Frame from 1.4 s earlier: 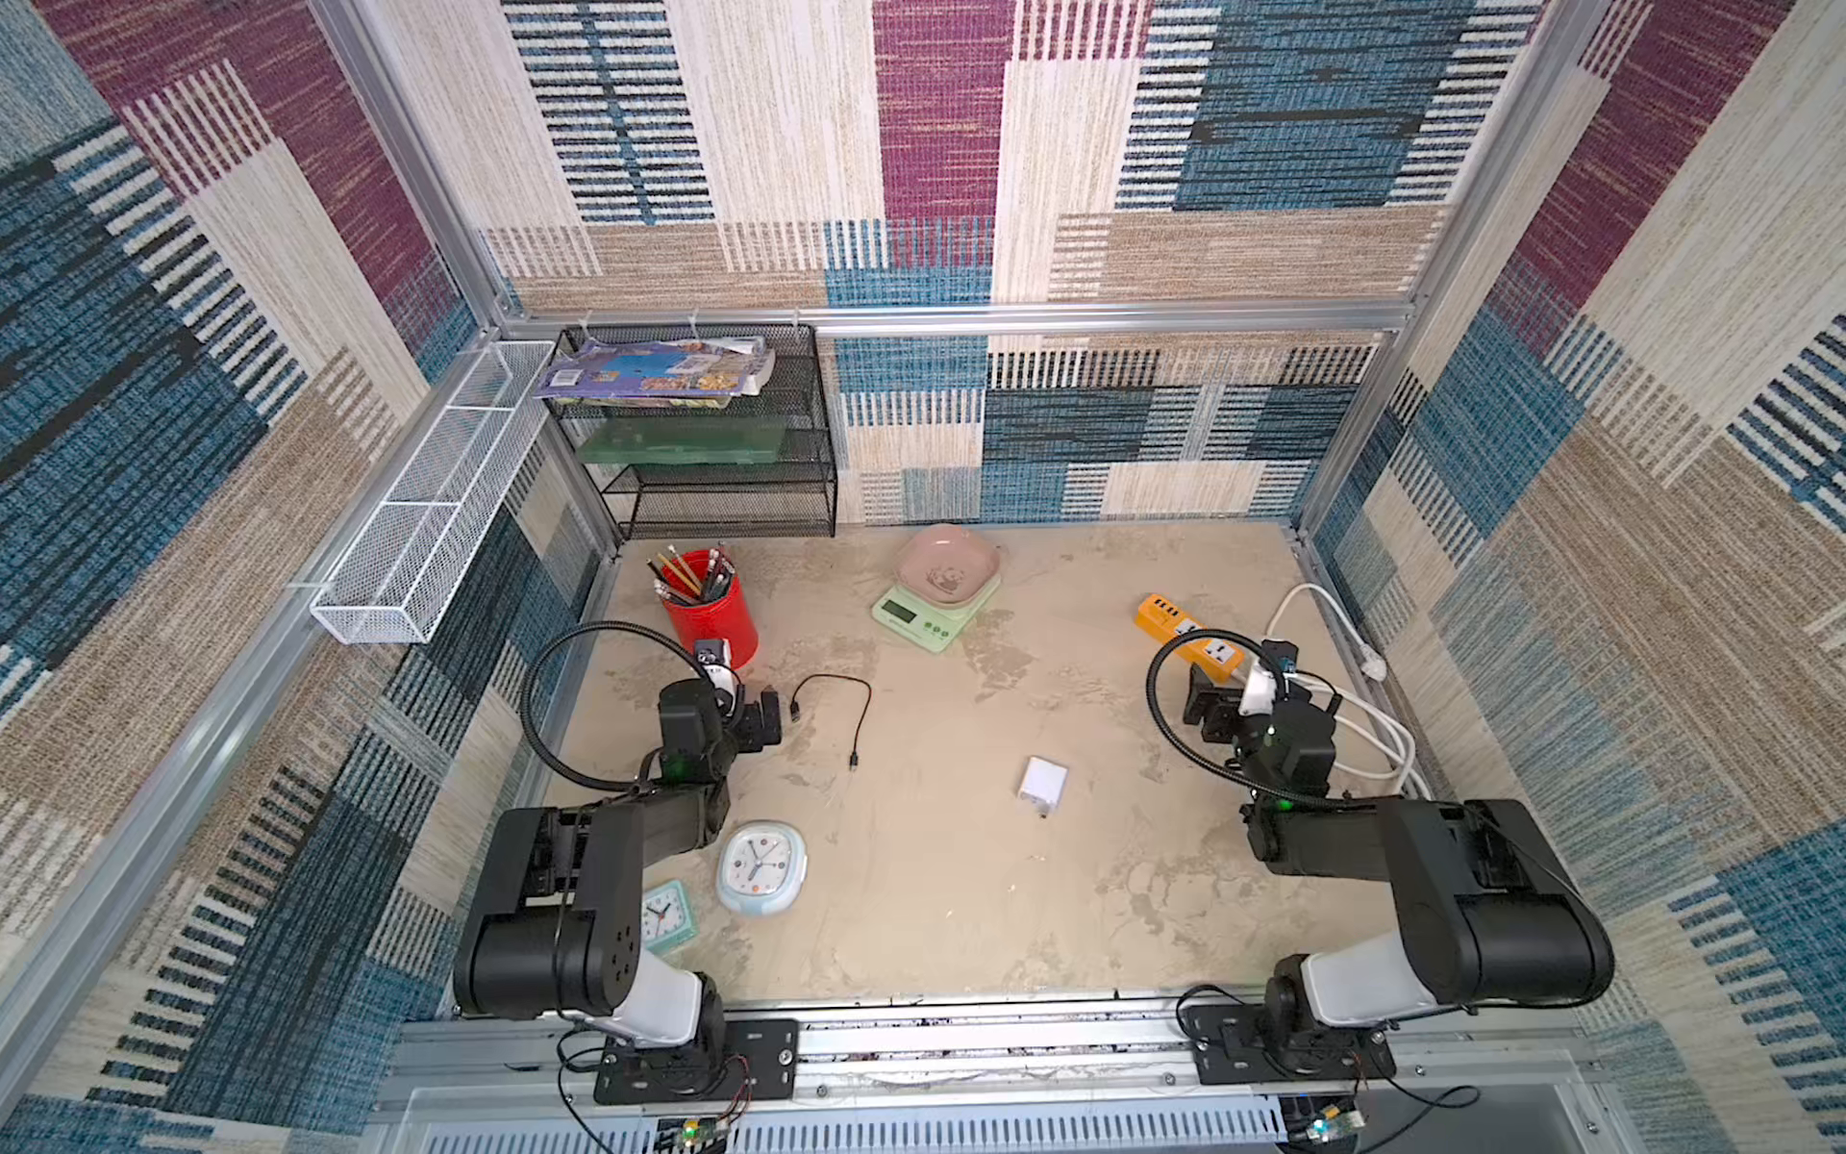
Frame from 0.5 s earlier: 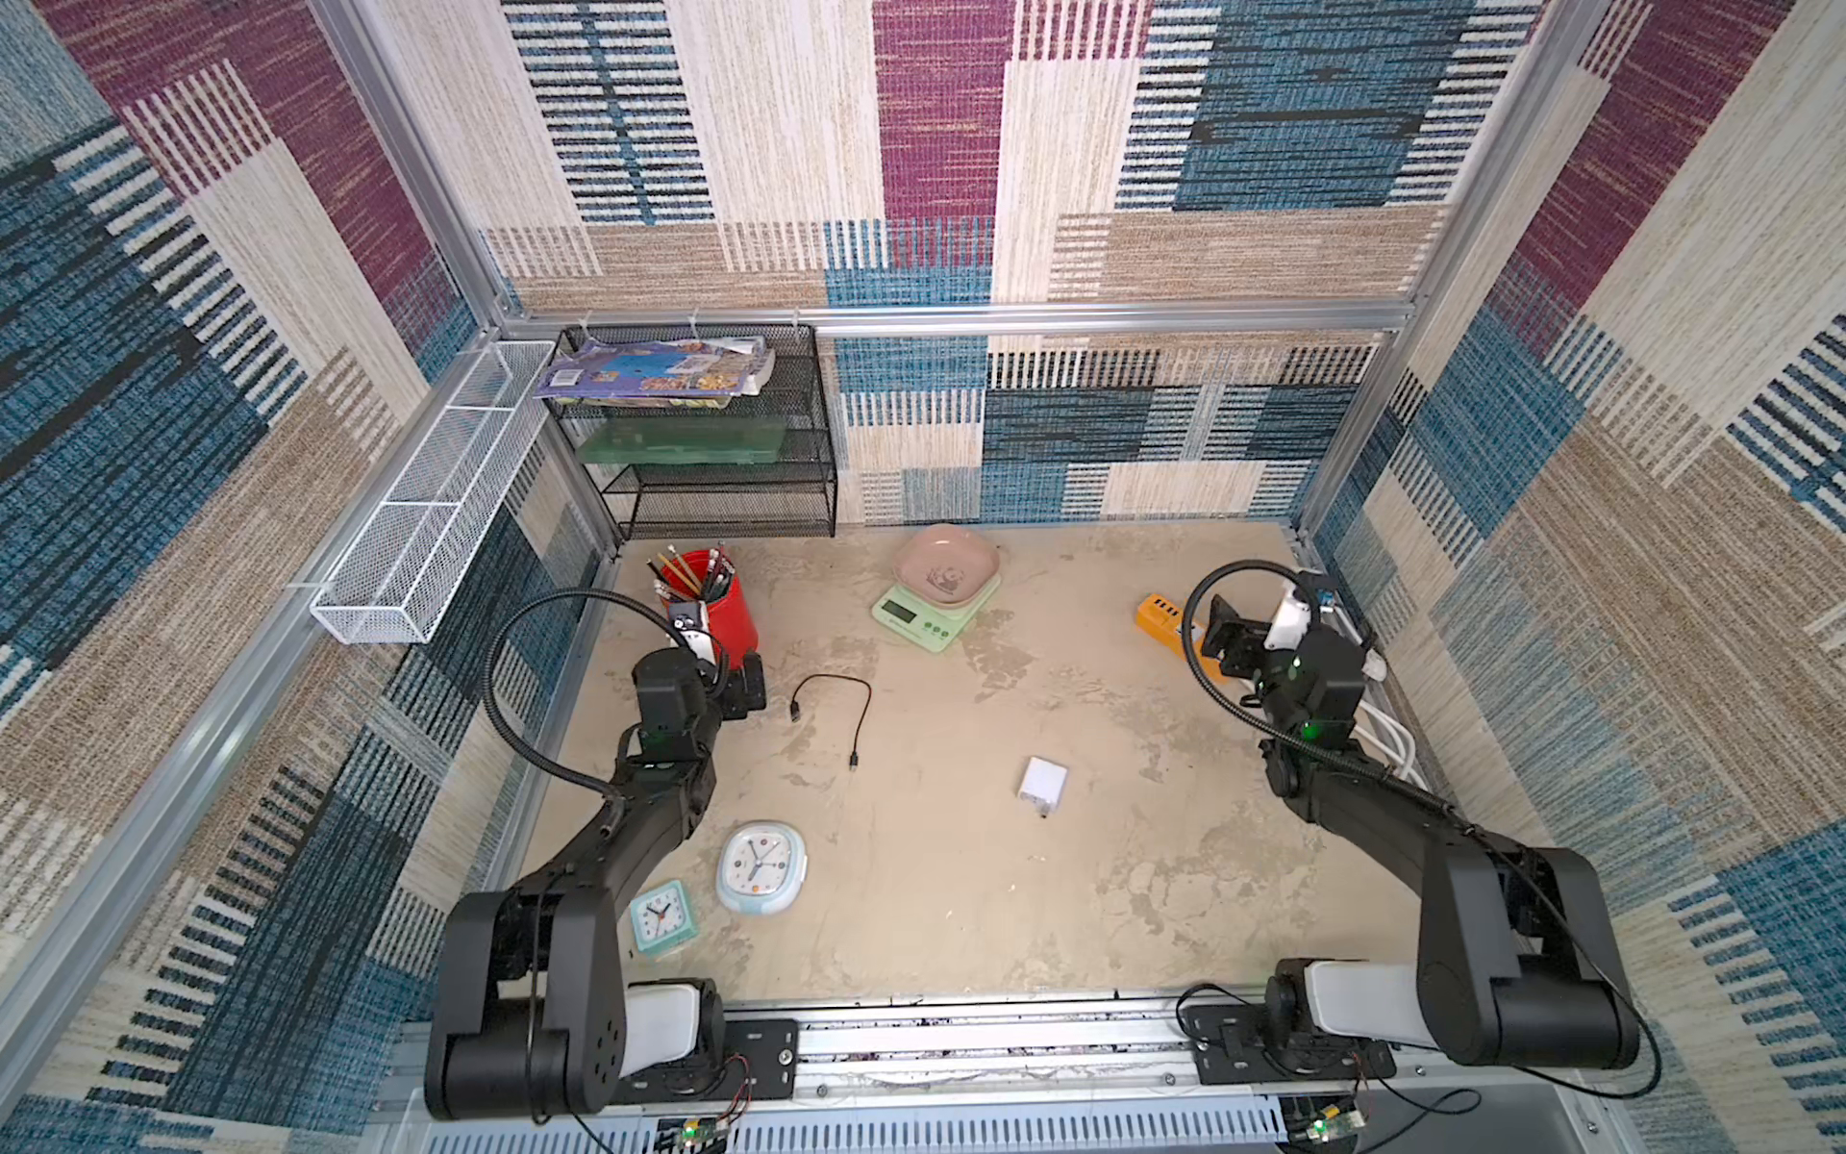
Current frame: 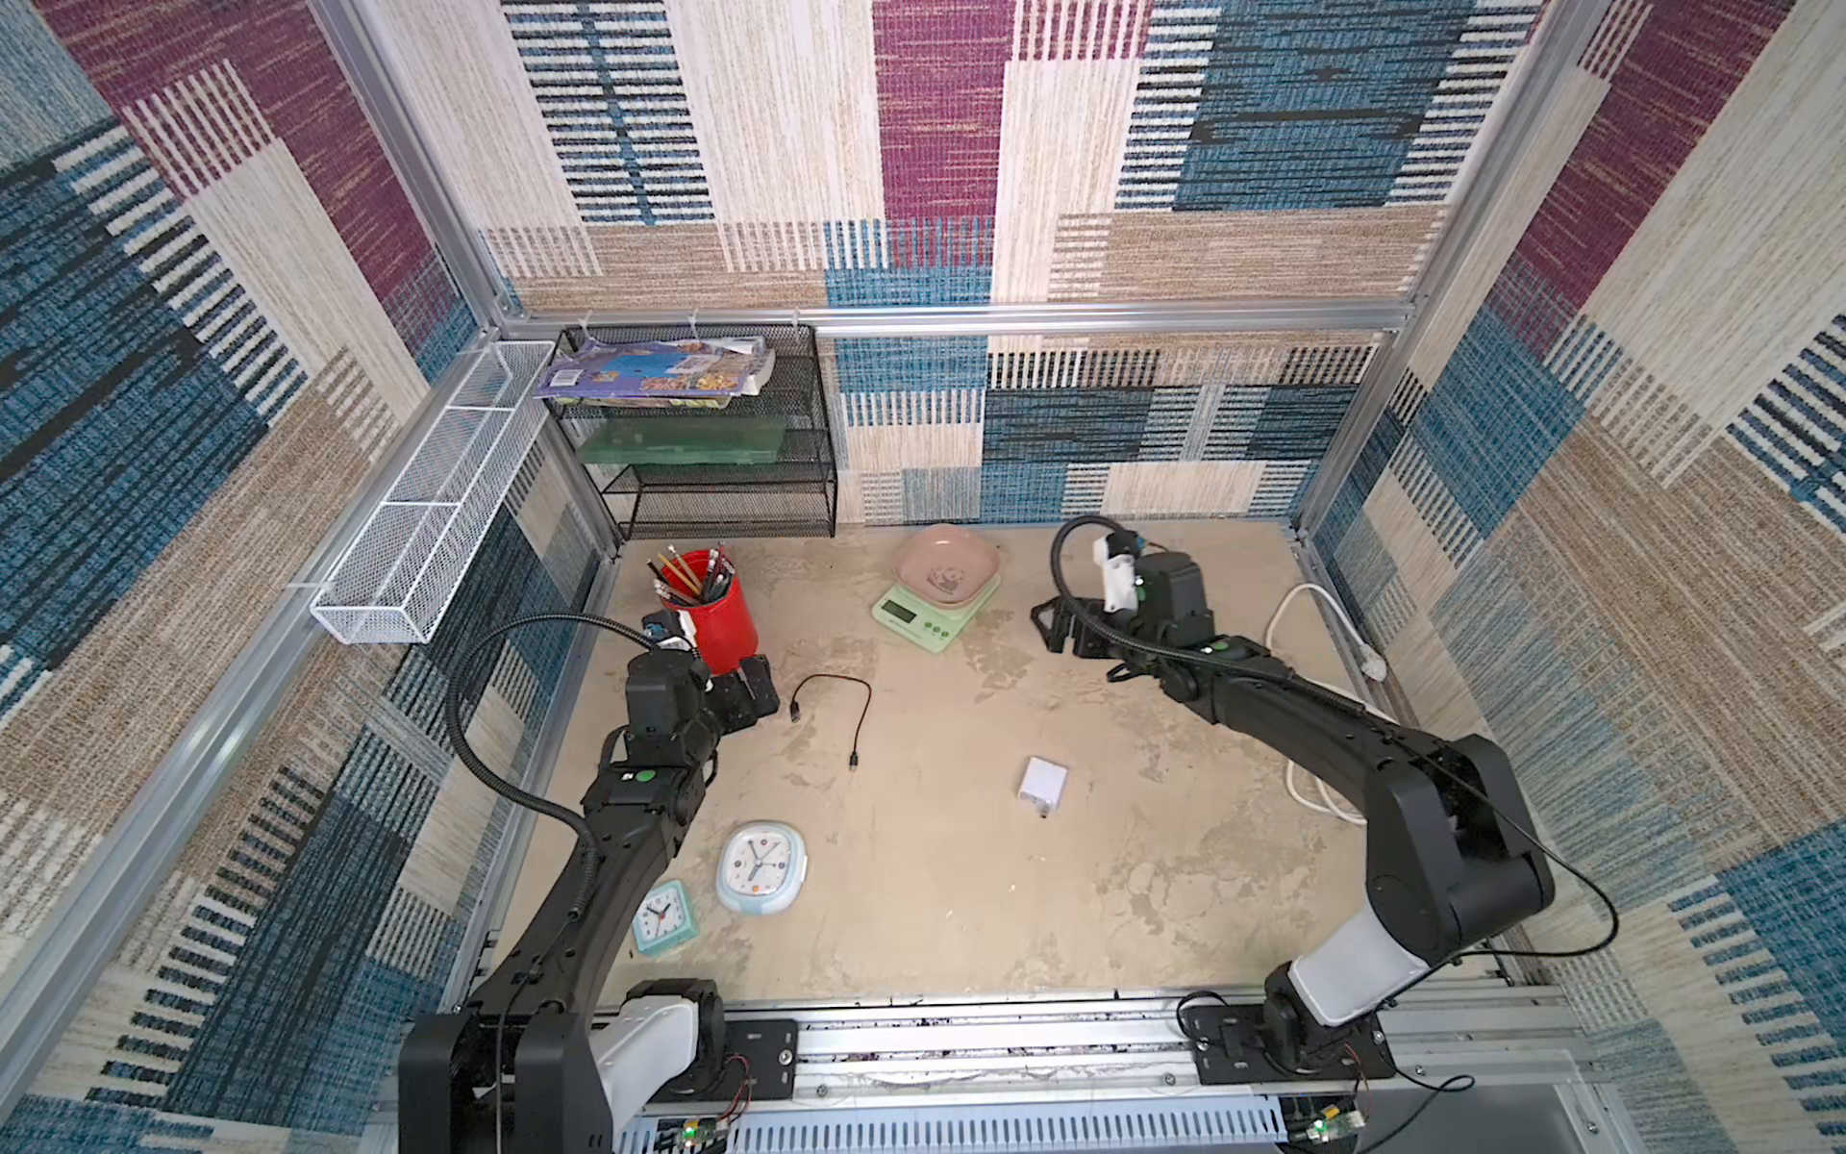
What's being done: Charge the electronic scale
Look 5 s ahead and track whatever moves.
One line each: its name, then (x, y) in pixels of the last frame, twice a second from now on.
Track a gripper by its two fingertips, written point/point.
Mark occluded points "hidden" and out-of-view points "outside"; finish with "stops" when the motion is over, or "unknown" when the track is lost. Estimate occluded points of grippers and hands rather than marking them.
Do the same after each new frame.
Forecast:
short black USB cable: (845, 698) (845, 698) (845, 698) (845, 698) (900, 721) (955, 744) (960, 754) (966, 765) (960, 765) (940, 782) (952, 771)
robot's left gripper: (691, 685)/(761, 661) (712, 708)/(776, 682) (676, 717)/(742, 681) (672, 723)/(736, 685) (711, 723)/(768, 692) (776, 711)/(819, 689) (783, 705)/(825, 685) (784, 700)/(825, 682) (782, 696)/(824, 680) (787, 699)/(828, 682) (878, 676)/(905, 663)
robot's right gripper: (1035, 612)/(1091, 615) (863, 678)/(913, 662) (834, 691)/(882, 678) (857, 696)/(876, 692) (905, 706)/(906, 706) (981, 739)/(984, 739) (930, 711)/(970, 698) (913, 722)/(947, 700) (915, 722)/(938, 705) (939, 711)/(939, 710) (958, 688)/(959, 688)

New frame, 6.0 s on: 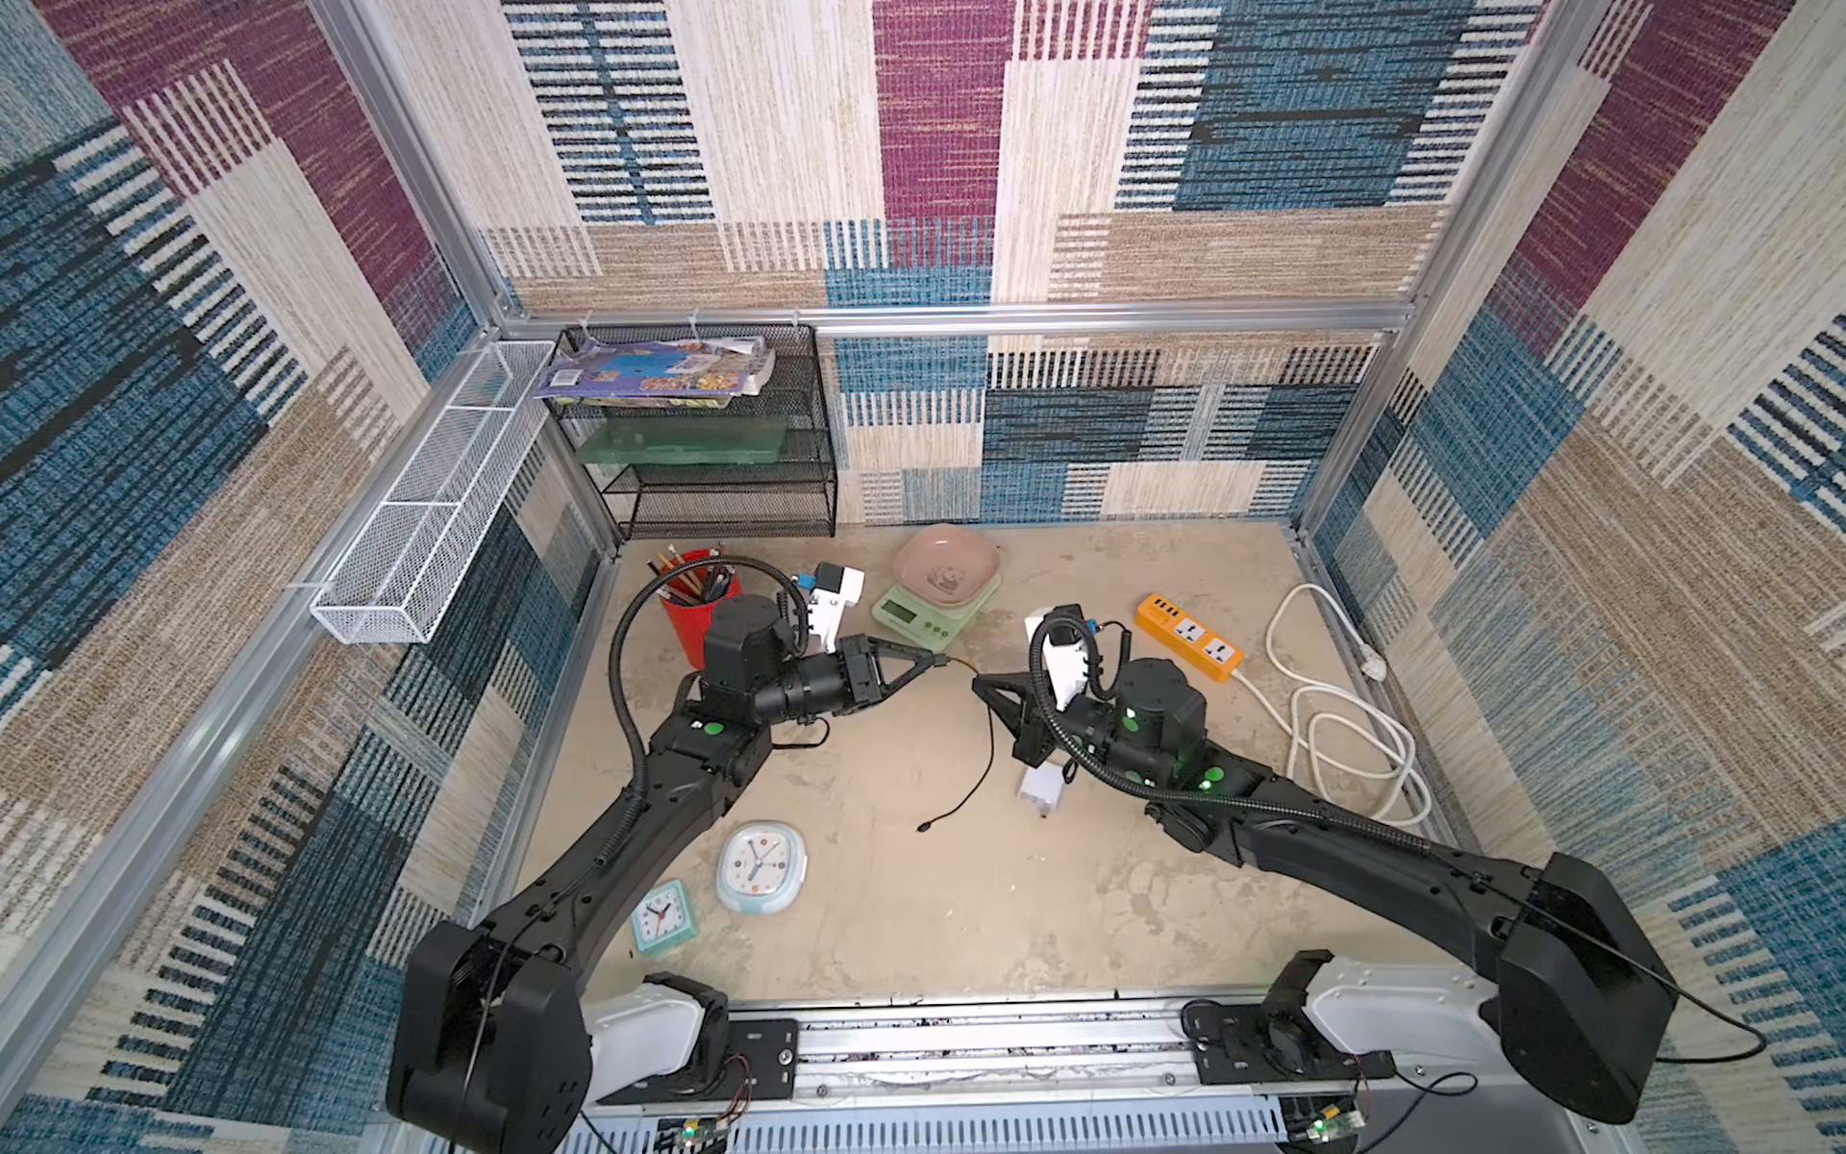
short black USB cable: (975, 750) (995, 754) (1016, 757) (1031, 754) (1106, 707) (1167, 695) (1176, 701) (1174, 708) (1132, 737) (1079, 770) (1082, 773)
white charger adapter: (1041, 782) (1041, 782) (1041, 782) (1041, 782) (1041, 782) hidden hidden hidden hidden (992, 724) (989, 730)
robot's left gripper: (927, 659)/(931, 657) (936, 660)/(937, 659) (964, 679)/(965, 680) (976, 688)/(977, 689) (964, 689)/(993, 710) (1003, 749)/(1061, 777) (1014, 769)/(1074, 805) (1020, 778)/(1046, 797) (991, 725)/(1011, 759) (975, 709)/(989, 749) (973, 712)/(986, 752)
robot's right gripper: (975, 683)/(976, 683) (984, 676)/(1002, 658) (978, 696)/(982, 677) (990, 698)/(990, 697) (1077, 631)/(1078, 630) (1158, 610)/(1160, 610) (1162, 619)/(1163, 620) (1156, 629)/(1158, 630) (1089, 659)/(1090, 658) (1035, 713)/(1036, 711) (1031, 719)/(1032, 718)

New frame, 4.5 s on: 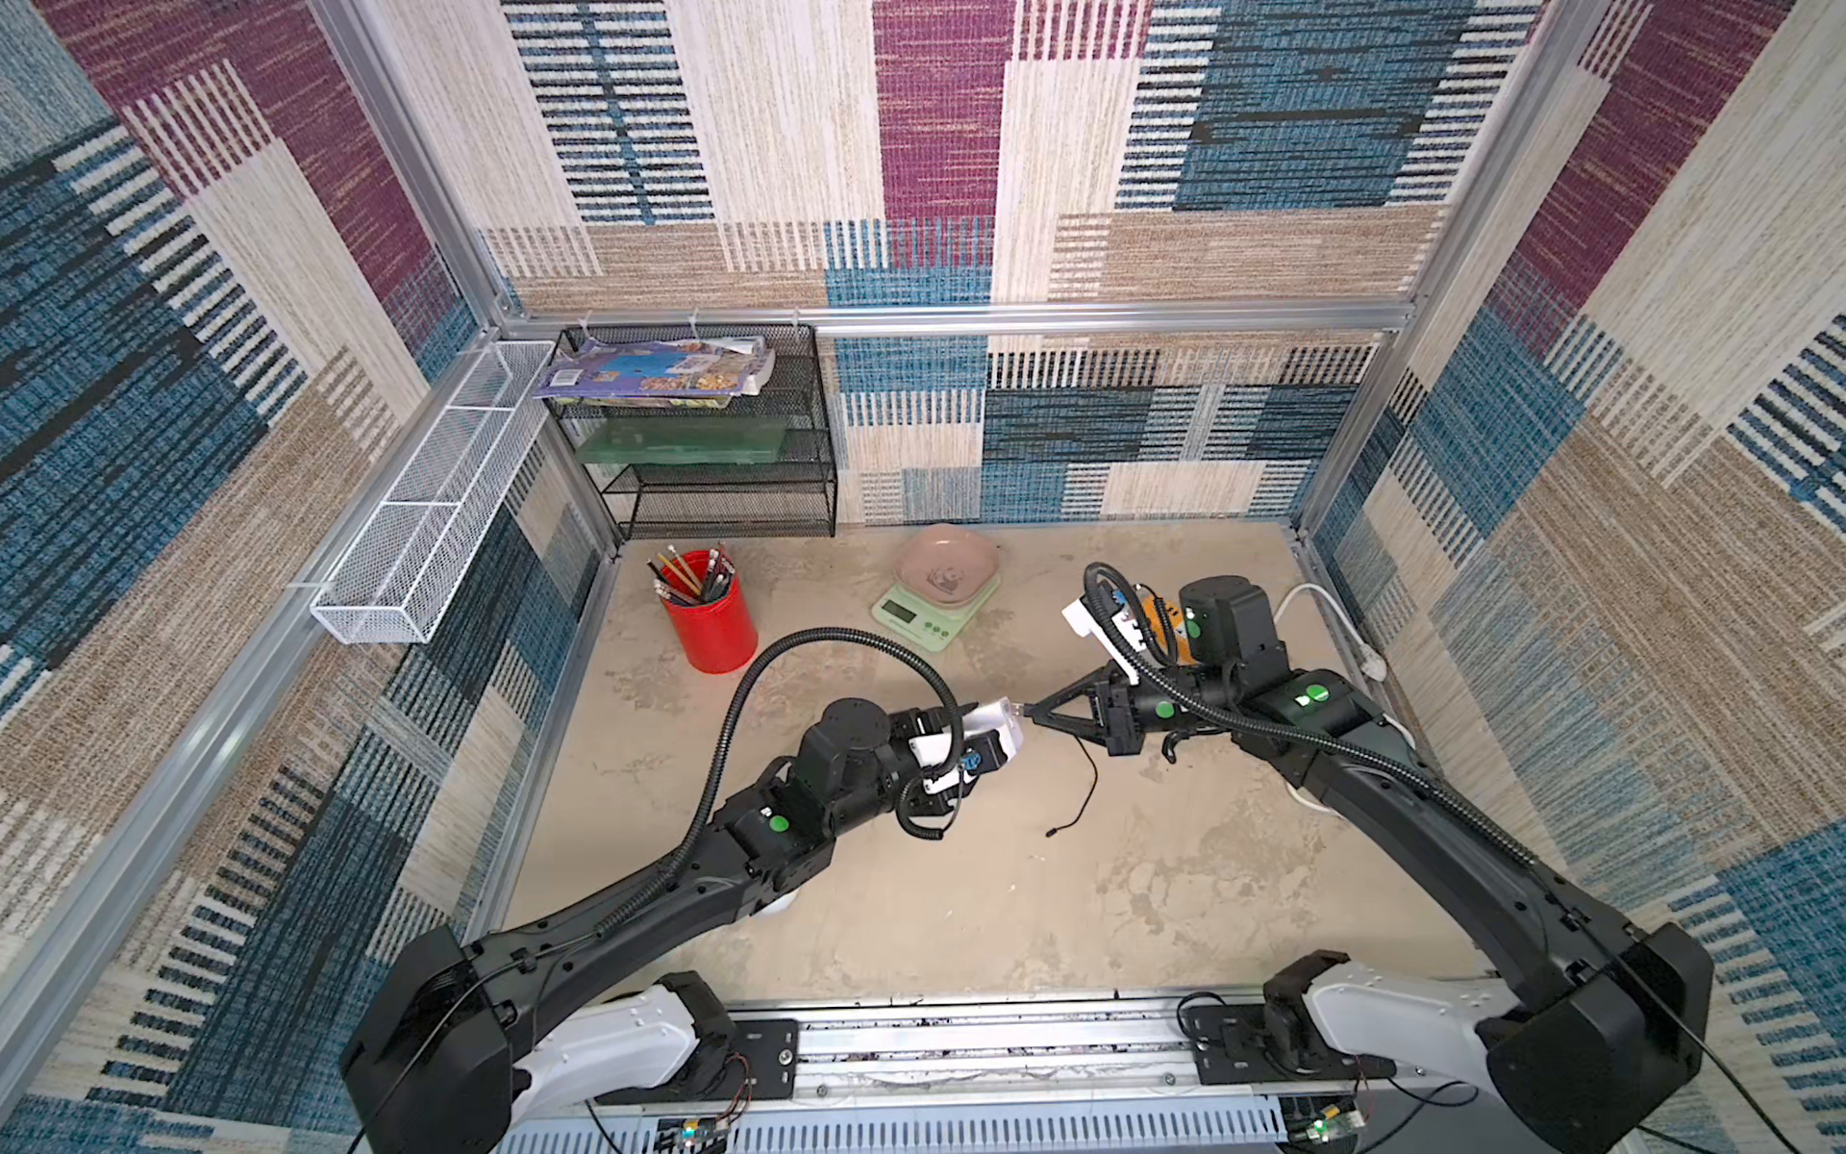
short black USB cable: (1079, 770) (1082, 773) (1068, 784) (1058, 788) stops
white charger adapter: (992, 724) (989, 730) (984, 733) (977, 738) (975, 741) (977, 741) (969, 741) stops
orange power strip: (1188, 638) (1188, 638) (1188, 638) hidden (1188, 638) (1188, 638) (1188, 638) (1188, 638) (1176, 650) (1151, 698) (1148, 724)
robot's left gripper: (975, 709)/(989, 749) (973, 712)/(986, 752) (968, 712)/(979, 752) (963, 717)/(969, 757) (961, 722)/(967, 762) (962, 726)/(971, 766) (954, 725)/(967, 764) (948, 729)/(962, 769) stops
robot's right gripper: (1035, 713)/(1036, 711) (1031, 719)/(1032, 718) (1024, 735)/(1025, 733) (1012, 741)/(1014, 739) (1001, 746)/(1005, 740) (1066, 662)/(1107, 637) (1242, 580)/(1312, 608) (1211, 624)/(1262, 656) (1164, 610)/(1209, 636) (1080, 643)/(1122, 659) (1081, 679)/(1128, 693)

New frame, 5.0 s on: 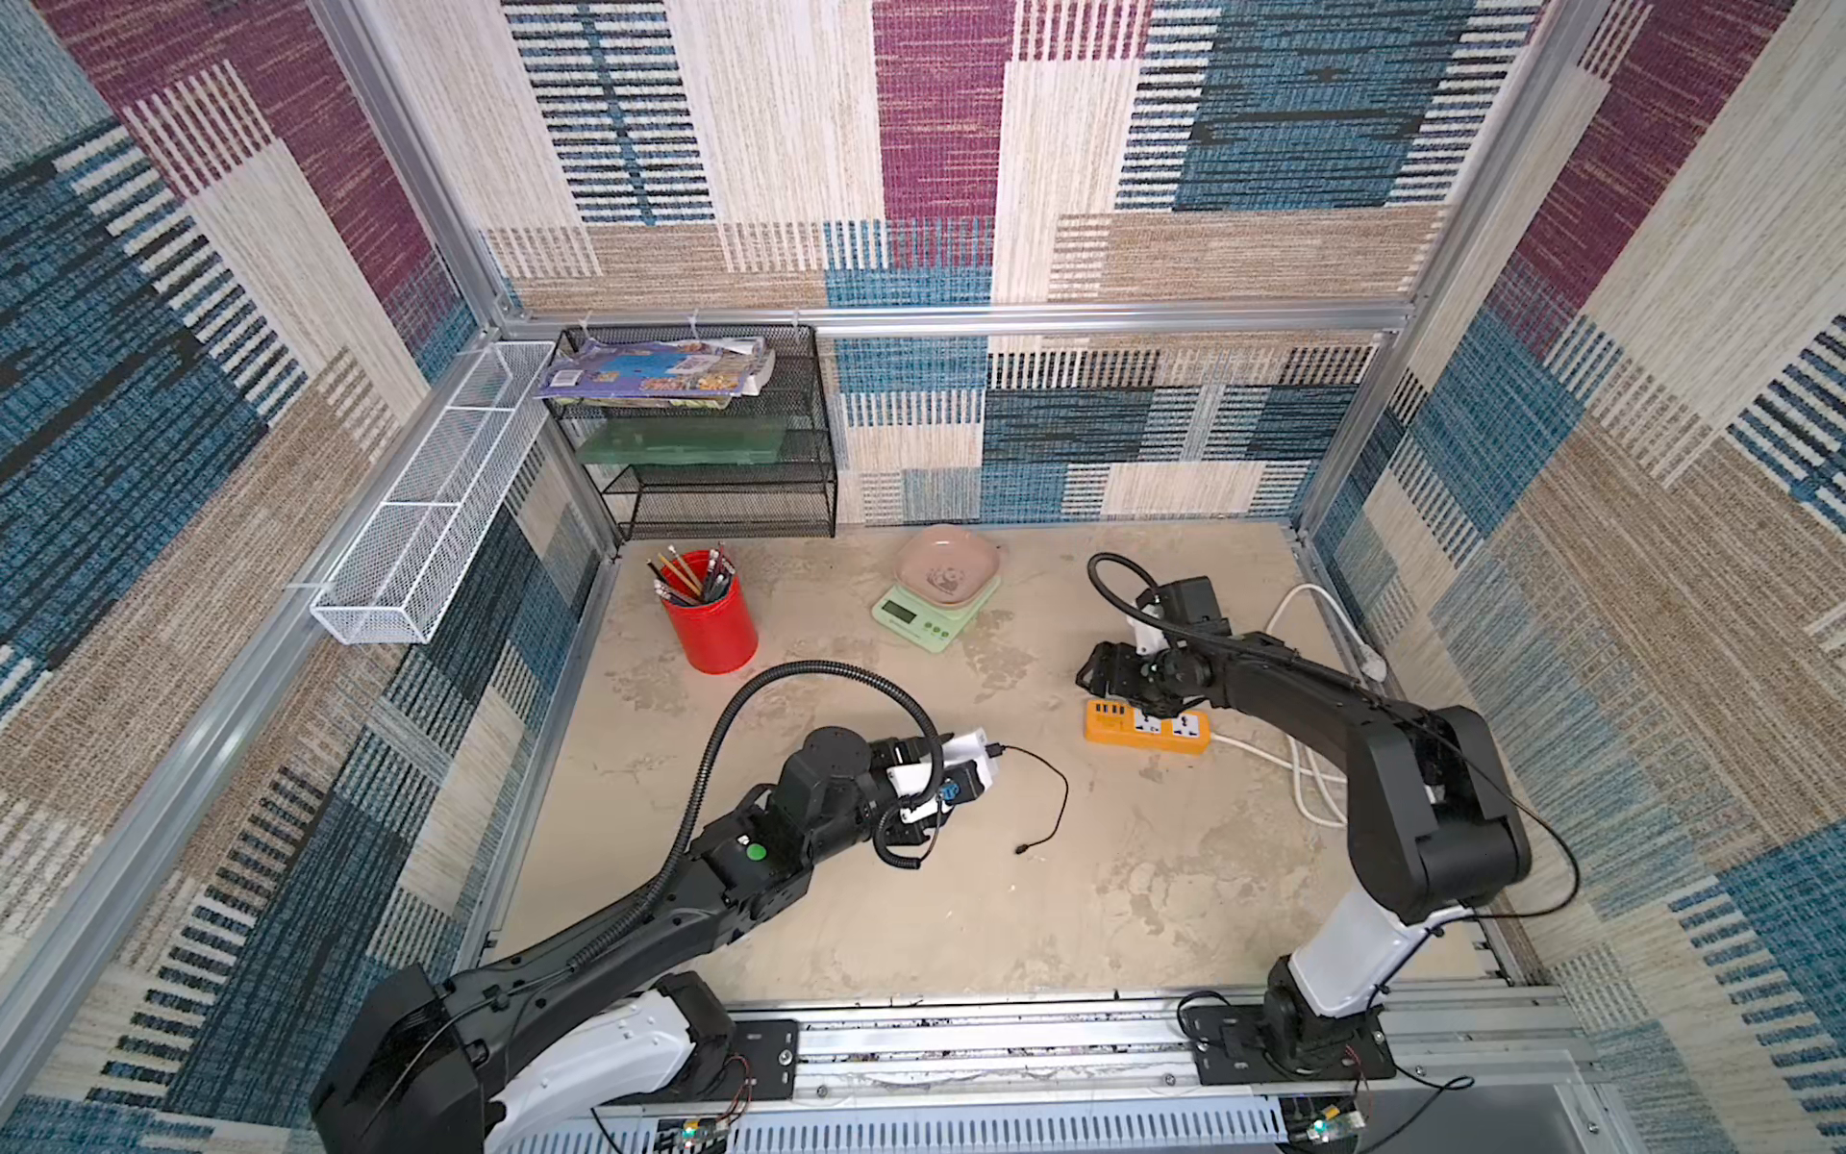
short black USB cable: (1047, 790) (1053, 793) (1051, 791) (1050, 789) (1048, 788) (1036, 804) (1052, 759) (1085, 769) stops
white charger adapter: (966, 753) (969, 756) (967, 754) (967, 751) (972, 742) (972, 731) (996, 676) hidden hidden hidden hidden
orange power strip: (1148, 724) (1148, 724) (1094, 720) (1073, 718) stops
robot's left gripper: (951, 739)/(963, 779) (953, 743)/(965, 782) (952, 742)/(965, 781) (952, 744)/(964, 783) (958, 731)/(974, 769) (961, 720)/(978, 759) (935, 696)/(973, 765) (917, 686)/(960, 751) stops
robot's right gripper: (1081, 679)/(1128, 693) (1166, 686)/(1224, 718) (1087, 682)/(1143, 702) (1026, 658)/(1075, 668) (980, 728)/(1010, 713) (978, 737)/(986, 731) (995, 675)/(1010, 673) (1064, 689)/(1084, 693) stops

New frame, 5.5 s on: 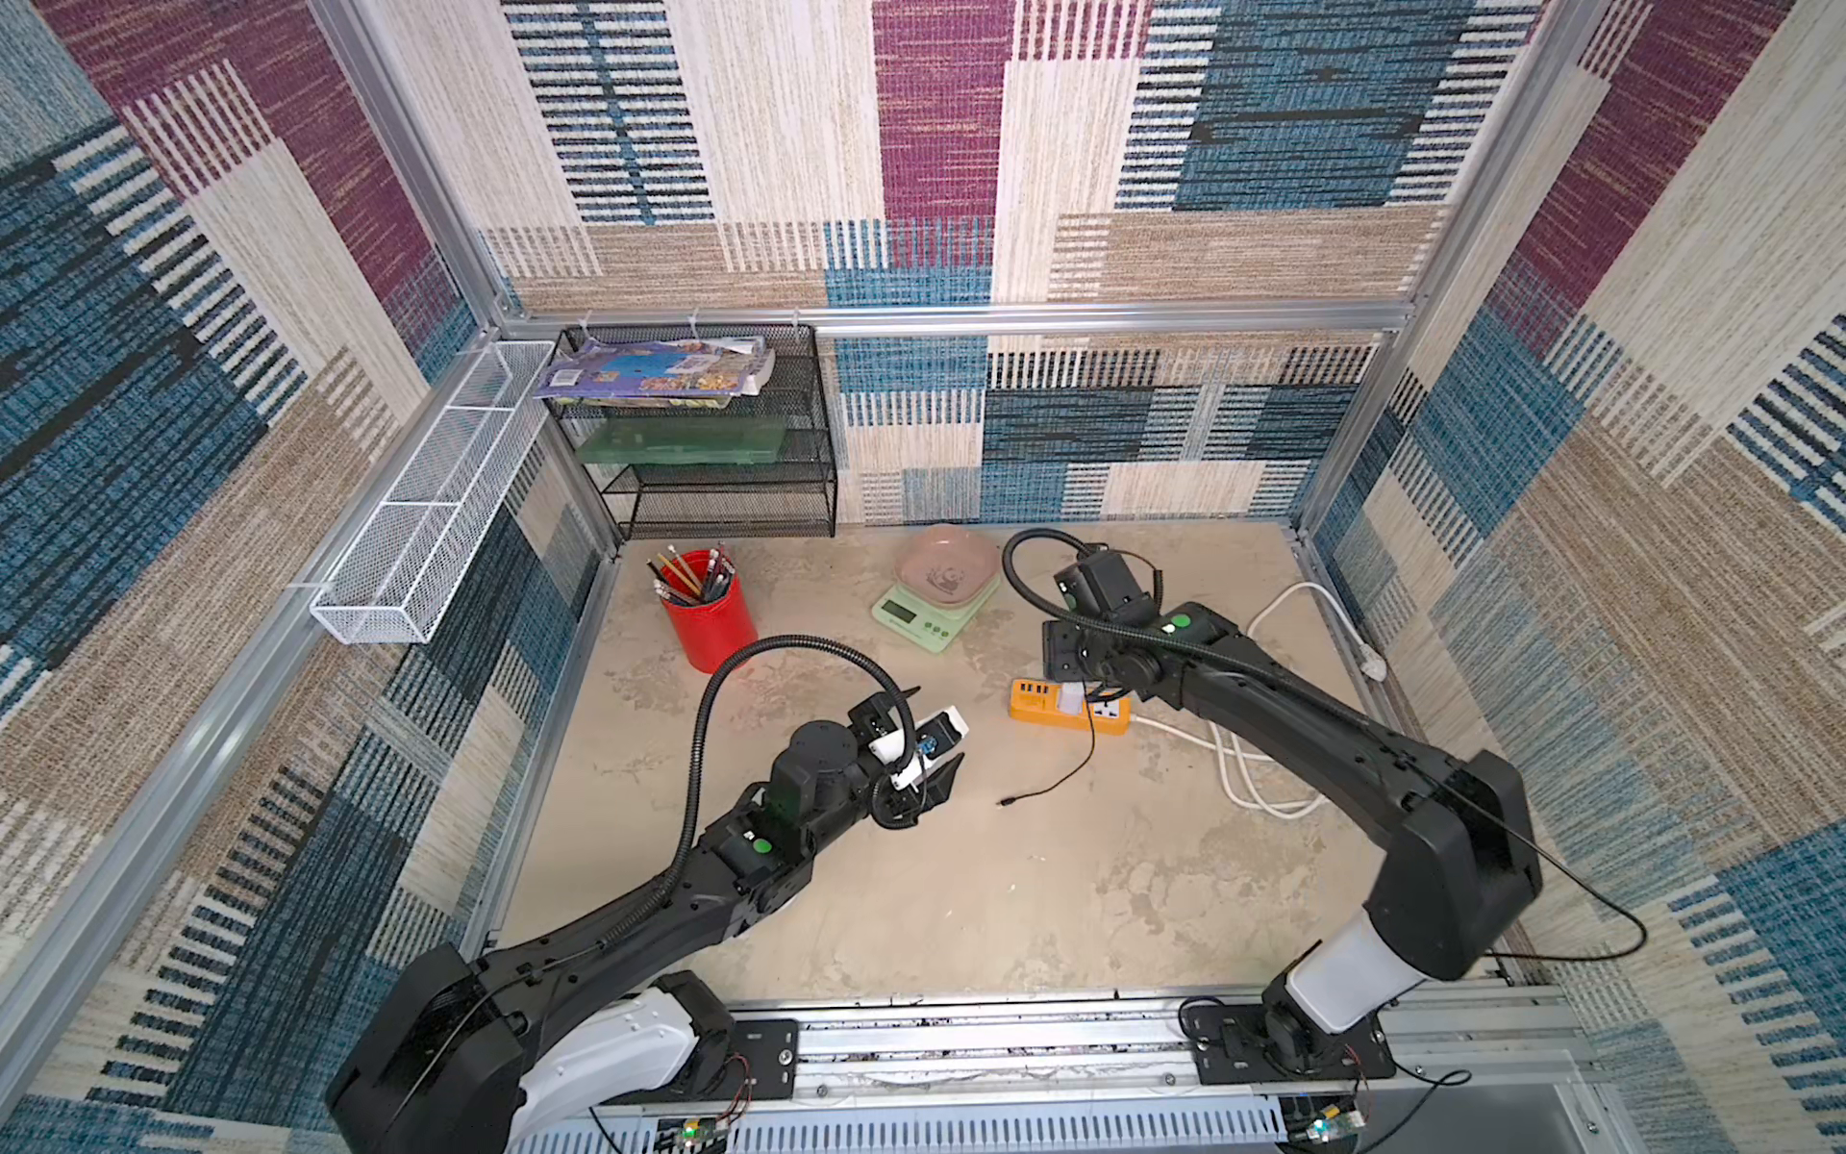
robot's left gripper: (916, 690)/(957, 751) (895, 696)/(940, 762) (899, 711)/(941, 780) (903, 710)/(944, 780) (924, 688)/(958, 744) (981, 690)/(995, 727) (998, 702)/(1001, 735) (999, 712)/(1000, 722) (1000, 713)/(1001, 716) (994, 708)/(998, 730) (941, 713)/(956, 751)
robot's right gripper: (1048, 649)/(1100, 647) (1012, 771)/(1044, 735) (1019, 809)/(1044, 772) (1024, 795)/(1031, 784) (1019, 729)/(1020, 728) (1019, 716)/(1020, 715) (1018, 717)/(1019, 716) (1019, 716)/(1020, 713) (1022, 726)/(1027, 712) (1028, 717)/(1033, 703) (1000, 738)/(1016, 711)

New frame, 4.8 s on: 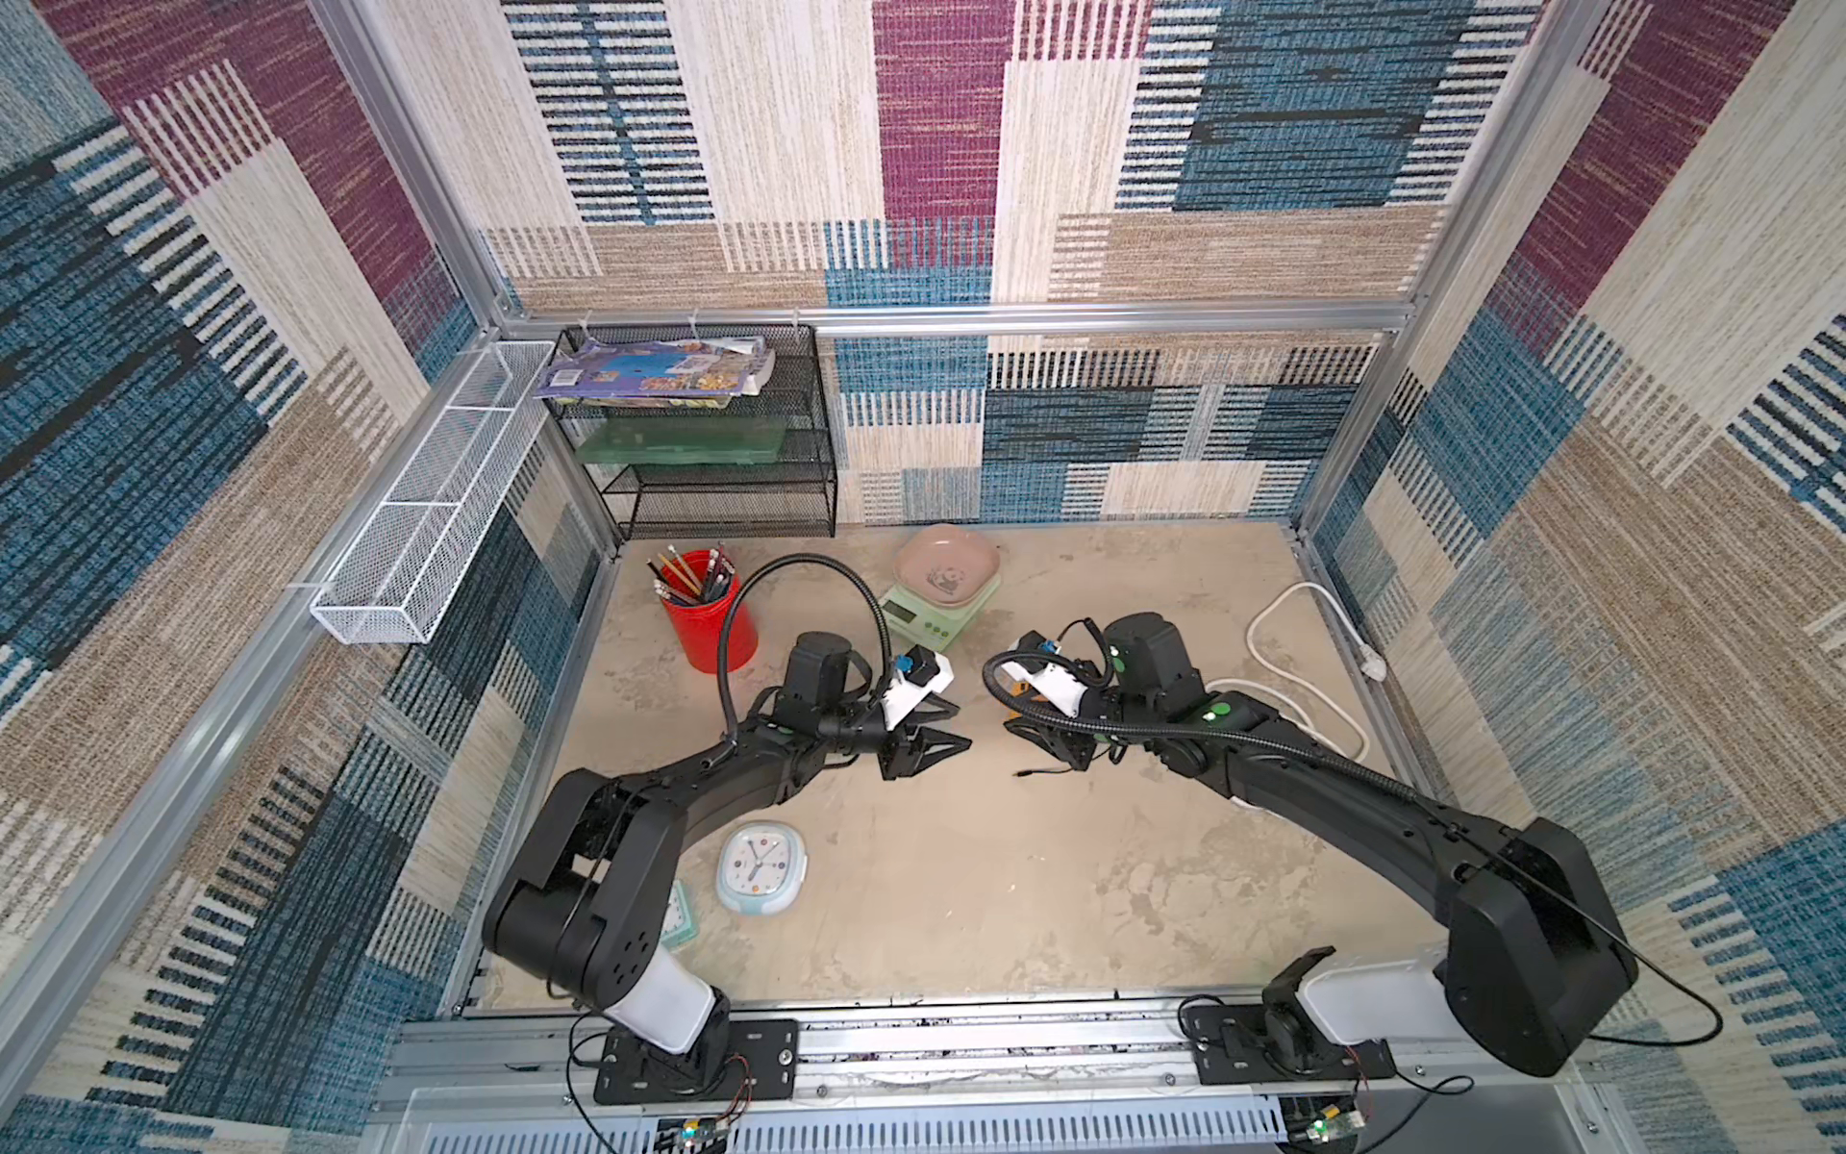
robot's left gripper: (959, 713)/(970, 744) (926, 710)/(946, 755) (924, 712)/(944, 758) (925, 712)/(944, 756) (960, 699)/(973, 742) (997, 698)/(1004, 736) (1006, 713)/(1007, 726) (1009, 720)/(1010, 724) (1016, 721)/(1016, 724) (1027, 723)/(1027, 727) (1034, 720)/(1034, 724)
robot's right gripper: (1006, 726)/(1018, 702) (1016, 762)/(1037, 736) (1032, 780)/(1052, 754) (1040, 768)/(1040, 767) (1028, 723)/(1028, 721) (1022, 726)/(1023, 725) (1023, 725)/(1024, 724) (1026, 725)/(1031, 713) (1047, 729)/(1058, 701) (1041, 726)/(1047, 703) (1038, 723)/(1040, 712)

